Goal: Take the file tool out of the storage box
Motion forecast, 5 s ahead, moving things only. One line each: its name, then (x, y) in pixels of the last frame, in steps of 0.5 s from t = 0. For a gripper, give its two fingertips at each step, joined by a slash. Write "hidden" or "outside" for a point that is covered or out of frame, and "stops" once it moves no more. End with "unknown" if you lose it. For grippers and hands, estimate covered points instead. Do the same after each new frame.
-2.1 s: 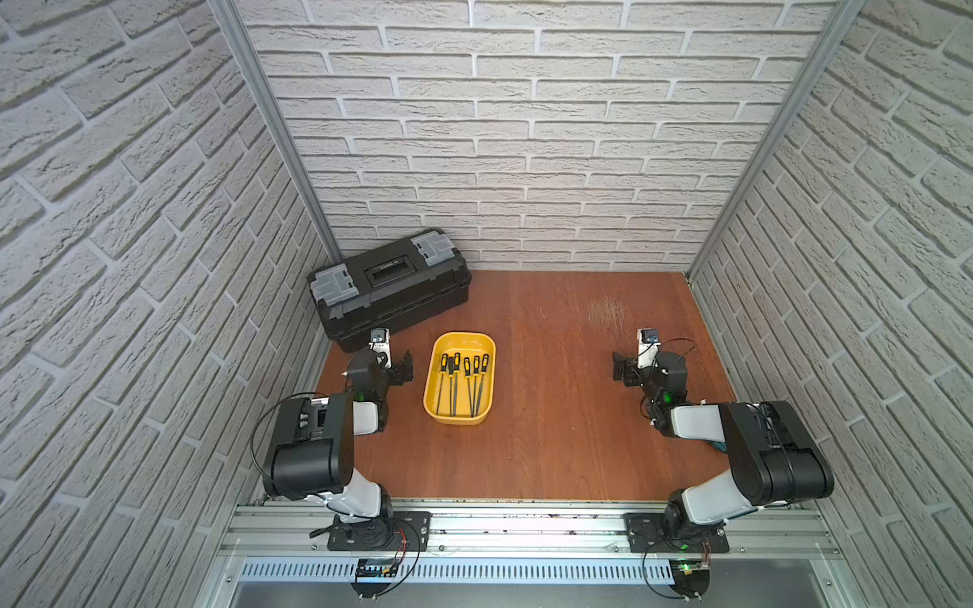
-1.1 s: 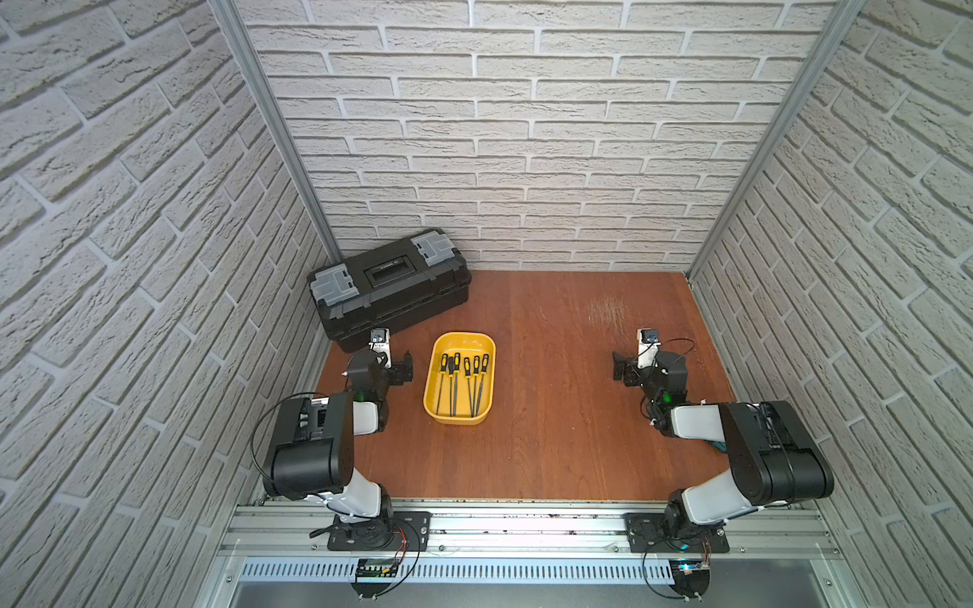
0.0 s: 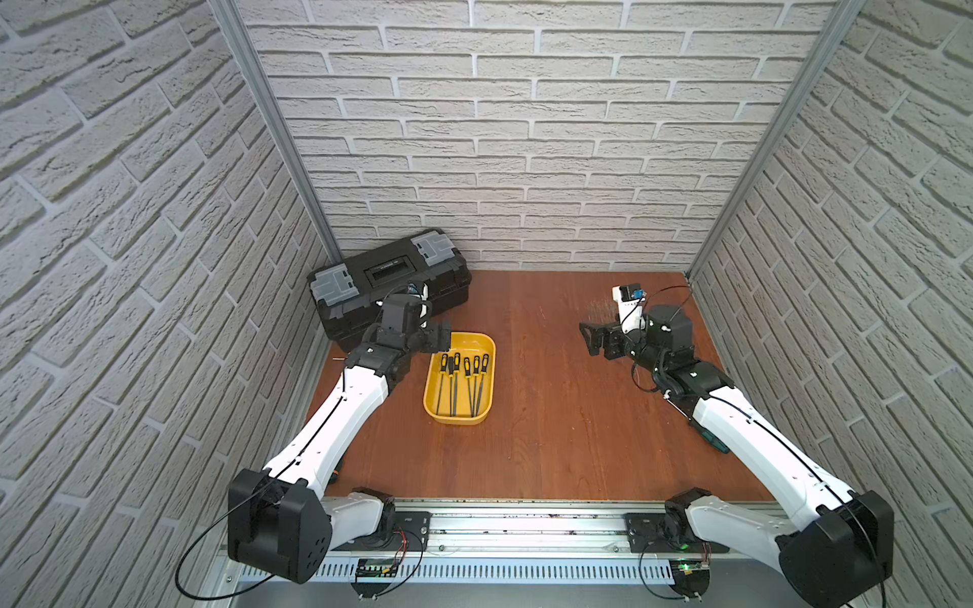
file with black and yellow handle: (470, 386) (470, 386) (470, 386) (470, 386) (470, 386) (470, 386) (470, 381) (472, 372) (480, 355) (488, 348) (488, 348)
robot's left gripper: (408, 324)/(447, 326) (443, 343)/(473, 339) (463, 358)/(478, 355) (465, 362)/(478, 360) (461, 363)/(474, 360) (461, 363)/(471, 361) (464, 362)/(469, 361) (464, 338)/(470, 337) (473, 329)/(479, 327) (478, 322)/(483, 320) (479, 322)/(484, 320)
robot's right gripper: (581, 326)/(615, 317) (576, 344)/(610, 336) (576, 355)/(611, 349) (574, 358)/(609, 352) (574, 359)/(609, 353) (574, 360)/(609, 354) (574, 365)/(609, 359) (549, 366)/(575, 362) (512, 364)/(525, 362) (493, 376)/(501, 374) (489, 375)/(495, 373)

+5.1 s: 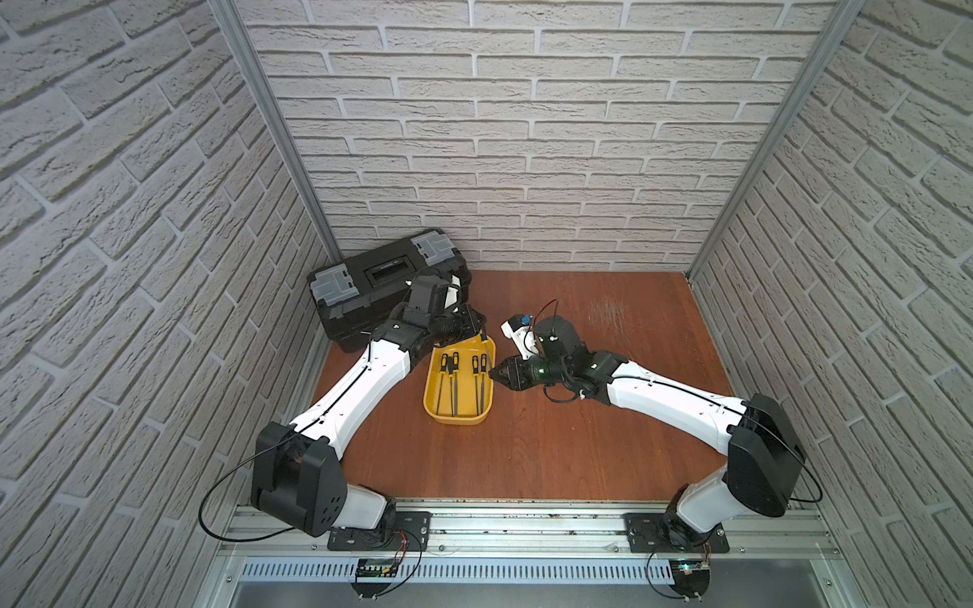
file with black and yellow handle: (488, 348) (488, 348) (494, 348) (530, 341) (596, 332) (610, 348) (609, 363) (608, 371) stops
robot's left gripper: (479, 322)/(484, 320) (480, 321)/(485, 319) (477, 322)/(486, 318) (463, 316)/(492, 303) (461, 326)/(492, 317) (458, 334)/(490, 326) (458, 342)/(490, 334) (461, 346)/(494, 338) (455, 356)/(489, 349) (450, 364)/(480, 360) (460, 362)/(479, 361)
robot's right gripper: (489, 375)/(495, 373) (490, 378)/(493, 377) (493, 378)/(495, 377) (524, 369)/(526, 368) (601, 358)/(603, 358) (614, 373)/(616, 373) (613, 386)/(615, 386) (613, 391)/(615, 391) (611, 393)/(616, 393) (601, 383)/(627, 382) (586, 363)/(621, 360)

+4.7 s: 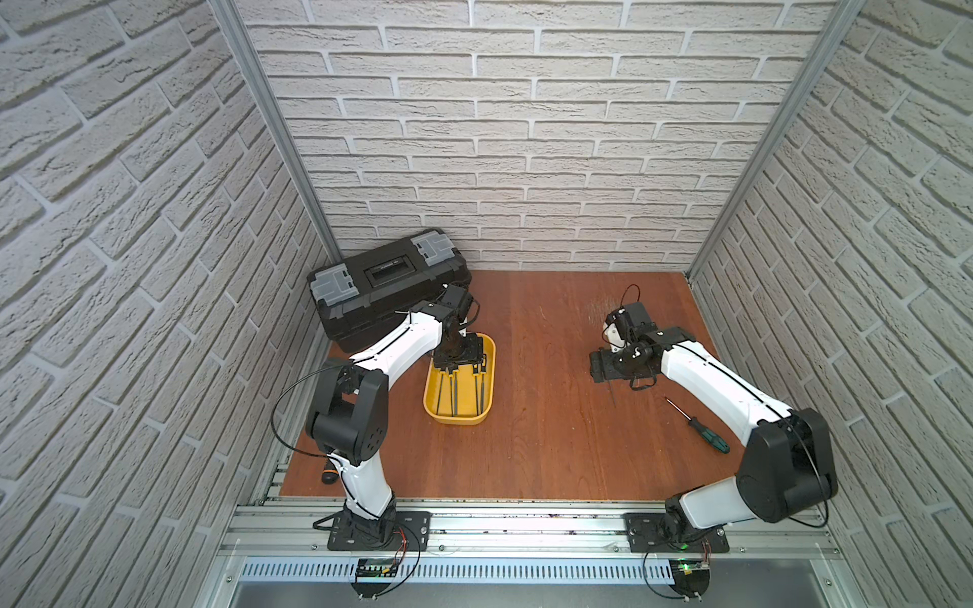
file with black and yellow handle: (476, 385) (476, 385) (476, 385) (476, 384) (478, 379) (490, 359) (499, 351) stops
robot's left gripper: (454, 364)/(481, 361) (462, 362)/(480, 360) (468, 360)/(481, 359) (471, 360)/(477, 360) (476, 356)/(482, 355) (486, 330)/(491, 328) (493, 328)/(498, 326) (496, 327)/(501, 325) (496, 327)/(501, 324) (491, 324)/(496, 321) (486, 325)/(498, 318)
robot's right gripper: (592, 373)/(626, 370) (582, 363)/(615, 359) (578, 364)/(609, 359) (578, 365)/(609, 361) (568, 368)/(593, 365) (523, 387)/(540, 382) (504, 381)/(516, 377) (501, 375)/(507, 373) stops

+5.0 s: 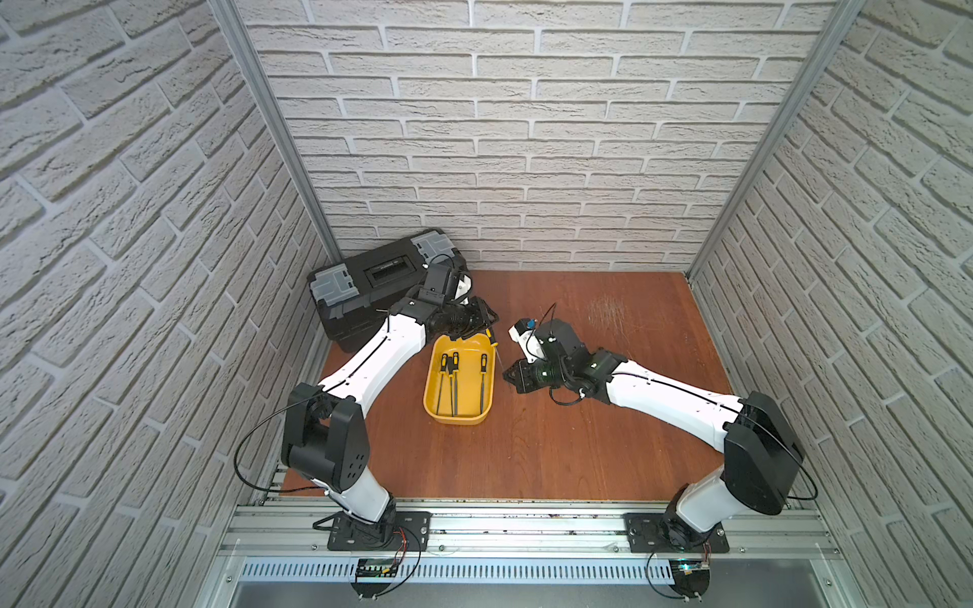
file with black and yellow handle: (499, 351) (542, 353) (580, 362) (596, 374) (593, 377) stops
robot's left gripper: (486, 325)/(498, 318) (464, 331)/(493, 321) (456, 339)/(490, 333) (458, 340)/(493, 337) (458, 341)/(493, 339) (455, 342)/(491, 341) (455, 344)/(491, 343) (457, 354)/(493, 355) (457, 359)/(490, 360) (459, 364)/(487, 365) (467, 366)/(488, 366)
robot's right gripper: (503, 376)/(505, 376) (533, 375)/(535, 375) (595, 388)/(596, 388) (601, 397)/(602, 397) (597, 395)/(598, 395) (597, 393)/(598, 393) (596, 396)/(598, 396) (594, 395)/(597, 395) (590, 398)/(603, 397) (583, 385)/(613, 384) (584, 373)/(619, 371)

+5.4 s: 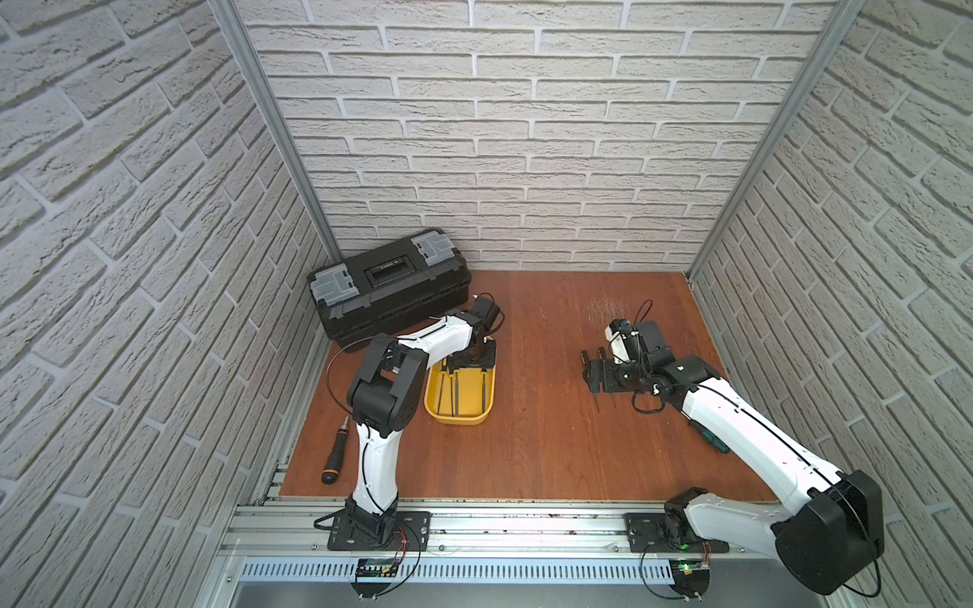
file with black and yellow handle: (482, 385) (480, 384) (479, 383) (486, 371) (494, 358) (500, 352) (502, 350) (501, 350) (504, 350) (524, 352) (544, 354)
robot's left gripper: (473, 364)/(489, 364) (479, 362)/(487, 362) (480, 361)/(486, 361) (480, 350)/(486, 349) (491, 333)/(497, 331) (494, 329)/(499, 327) (495, 326)/(500, 324) (495, 327)/(500, 324) (494, 326)/(499, 323) (487, 325)/(506, 317) (473, 332)/(504, 327)
robot's right gripper: (585, 375)/(620, 373) (585, 375)/(620, 373) (580, 374)/(613, 372) (562, 370)/(588, 368) (532, 378)/(549, 375) (511, 375)/(522, 373) (503, 377)/(512, 376) (501, 377)/(506, 376) (504, 376)/(505, 375) (511, 374)/(512, 374) (543, 375)/(545, 374)

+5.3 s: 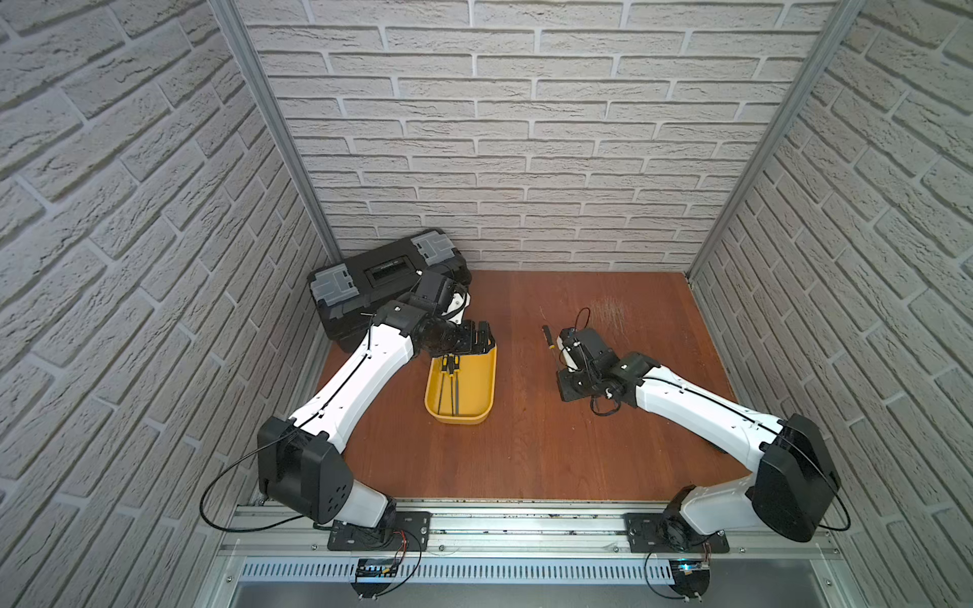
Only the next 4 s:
file with black and yellow handle: (556, 356) (569, 362) (570, 369) (569, 376) stops
robot's left gripper: (458, 347)/(493, 344) (443, 358)/(480, 357) (441, 360)/(478, 359) (441, 360)/(478, 359) (440, 359)/(477, 358) (437, 363)/(474, 362) (446, 367)/(477, 366) (454, 361)/(477, 361) (458, 358)/(474, 358)
robot's right gripper: (563, 382)/(565, 382) (574, 387)/(576, 387) (576, 392)/(578, 392) (577, 395)/(579, 395) (577, 400)/(578, 400) (573, 400)/(580, 399) (564, 389)/(586, 387) (556, 371)/(585, 366) (557, 379)/(586, 374)

